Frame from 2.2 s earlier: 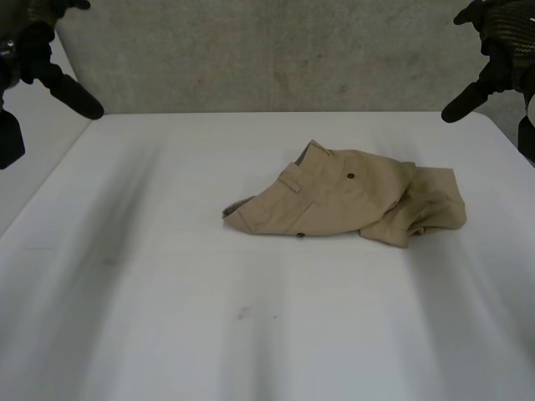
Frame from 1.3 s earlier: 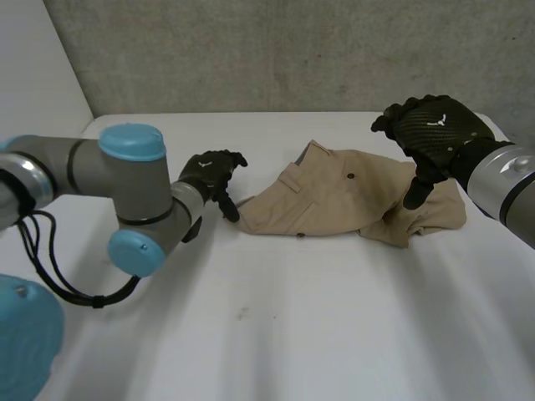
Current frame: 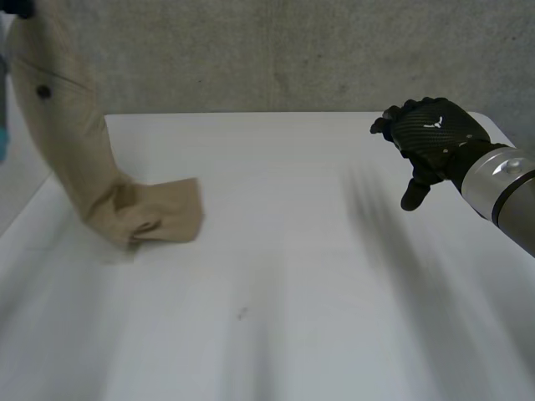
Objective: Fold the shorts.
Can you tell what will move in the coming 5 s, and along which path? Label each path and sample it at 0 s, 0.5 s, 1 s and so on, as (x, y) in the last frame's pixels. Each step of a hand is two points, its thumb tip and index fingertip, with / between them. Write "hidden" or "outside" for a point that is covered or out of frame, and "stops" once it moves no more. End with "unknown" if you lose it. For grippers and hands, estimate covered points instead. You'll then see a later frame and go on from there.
khaki shorts: (94, 150) (267, 243) (267, 243) (267, 243) (255, 182) (242, 95) (249, 167) (254, 224) (255, 224) (257, 224) (249, 222)
left robot hand: (27, 13)/(30, 3) (377, 274)/(406, 205) (224, 188)/(240, 102) (186, 231)/(201, 183) (179, 155)/(186, 135) (170, 122)/(174, 96) (186, 163)/(197, 122) (199, 197)/(215, 144) (198, 207)/(216, 156) (197, 216)/(217, 167) (199, 206)/(221, 147)
right robot hand: (406, 206)/(373, 130) (488, 151)/(475, 68) (434, 210)/(404, 136) (384, 265)/(365, 214) (371, 189)/(361, 171) (351, 131)/(333, 92) (366, 227)/(330, 186) (376, 299)/(329, 257) (365, 278)/(335, 235) (354, 256)/(342, 212) (335, 246)/(314, 220)

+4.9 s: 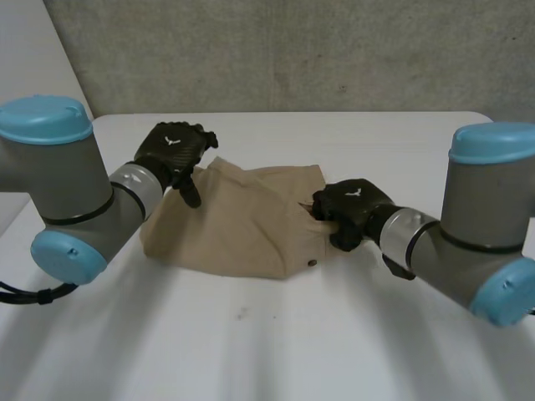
khaki shorts: (247, 221) (258, 226) (253, 222) (244, 191) (238, 125) (232, 58) (224, 90) (217, 123) (210, 155) (220, 156) (229, 162)
left robot hand: (196, 204)/(216, 145) (212, 212)/(241, 156) (210, 192)/(230, 160) (206, 175)/(217, 161) outside outside outside outside (187, 121)/(192, 87) (188, 122)/(192, 86) (191, 128)/(194, 92)
right robot hand: (334, 240)/(316, 215) (336, 272)/(304, 240) (345, 246)/(315, 212) (351, 222)/(324, 187) outside outside outside outside (285, 230)/(290, 170) (327, 233)/(337, 167) (359, 226)/(368, 165)

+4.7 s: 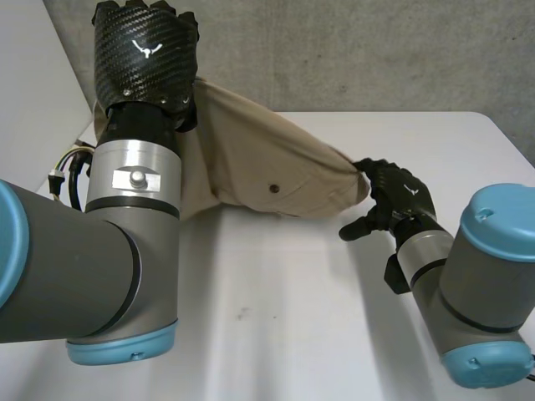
khaki shorts: (224, 156) (232, 165) (241, 174) (250, 197) (260, 223) (262, 225) (247, 142) (263, 123) (271, 175) (279, 228) (282, 216)
left robot hand: (189, 122)/(191, 86) (192, 132)/(196, 96) (196, 142)/(200, 105) (196, 150)/(201, 115) (196, 159)/(201, 126) (197, 163)/(203, 132) (153, 73)/(150, 48) (151, 119)/(150, 93) (149, 211)/(155, 170) (148, 304)/(159, 248) (140, 264)/(148, 234)
right robot hand: (344, 235)/(355, 165) (369, 220)/(376, 165) (395, 205)/(396, 165) (405, 224)/(394, 176) (410, 251)/(385, 189) (376, 292)/(351, 218) (363, 89)/(349, 56) (354, 124)/(336, 90) (368, 195)/(356, 167) (381, 266)/(376, 244) (399, 234)/(392, 213)

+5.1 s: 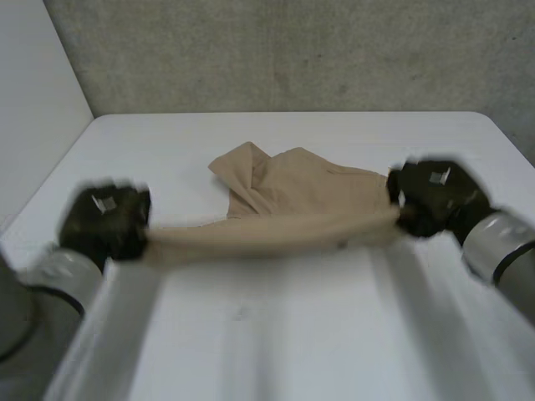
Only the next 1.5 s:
khaki shorts: (283, 211) (297, 146) (286, 57) (280, 4)
left robot hand: (139, 250)/(145, 227) (17, 3)/(7, 2) outside outside
right robot hand: (403, 223)/(395, 201) (496, 18)/(481, 4) outside outside

